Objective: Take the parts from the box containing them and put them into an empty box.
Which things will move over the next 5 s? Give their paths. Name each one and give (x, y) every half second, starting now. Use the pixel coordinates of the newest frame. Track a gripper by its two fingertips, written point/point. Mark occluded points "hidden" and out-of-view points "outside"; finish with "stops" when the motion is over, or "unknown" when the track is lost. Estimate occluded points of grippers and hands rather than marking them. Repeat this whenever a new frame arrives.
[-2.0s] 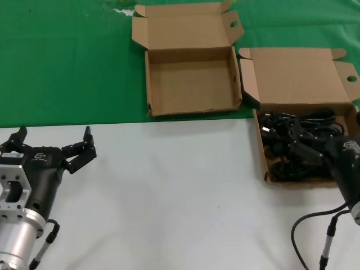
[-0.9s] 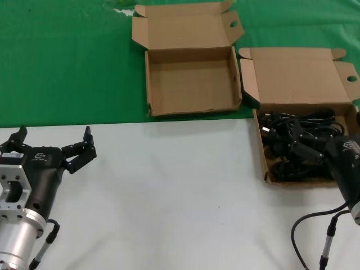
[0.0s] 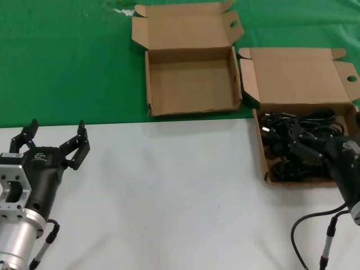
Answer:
bundled black power cord: (307, 142) (307, 142) (307, 142) (307, 142) (307, 142) (307, 142) (307, 142) (307, 142) (307, 139) (308, 134) (303, 125)
robot's left gripper: (34, 122)/(81, 123) (48, 119)/(70, 119) (55, 118)/(64, 118) stops
robot's right gripper: (298, 122)/(358, 115) (292, 121)/(352, 111) (294, 128)/(348, 99) (306, 138)/(342, 87) (331, 162)/(345, 105) (328, 169)/(335, 114) (326, 165)/(333, 115) (322, 157)/(327, 120) (323, 144)/(326, 124) (326, 138)/(328, 130) (325, 126)/(326, 118)

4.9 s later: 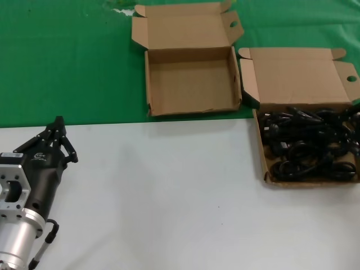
bundled black power cord: (309, 128) (278, 111) (247, 94) (216, 76) (190, 72) (190, 77) (194, 80) (195, 82) (196, 83) stops
robot's right gripper: (326, 129)/(327, 121) (314, 106)/(316, 98) (273, 88)/(275, 80) (225, 82)/(226, 73) (194, 76)/(195, 68) (193, 80)/(194, 73) (195, 82)/(196, 73) (200, 79)/(204, 58) (223, 71)/(234, 30) (256, 73)/(277, 21) (268, 79)/(292, 24)

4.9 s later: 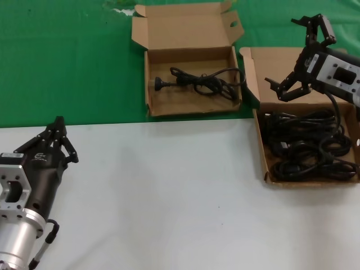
robot's left gripper: (58, 118)/(62, 118) (54, 118)/(65, 118) (45, 119)/(73, 120) (32, 123)/(83, 124) (25, 126)/(87, 127) stops
robot's right gripper: (268, 79)/(292, 23) (261, 83)/(291, 30) (256, 89)/(296, 44) (260, 97)/(309, 60) (272, 105)/(328, 81) (293, 118)/(353, 107) (299, 121)/(359, 113) stops

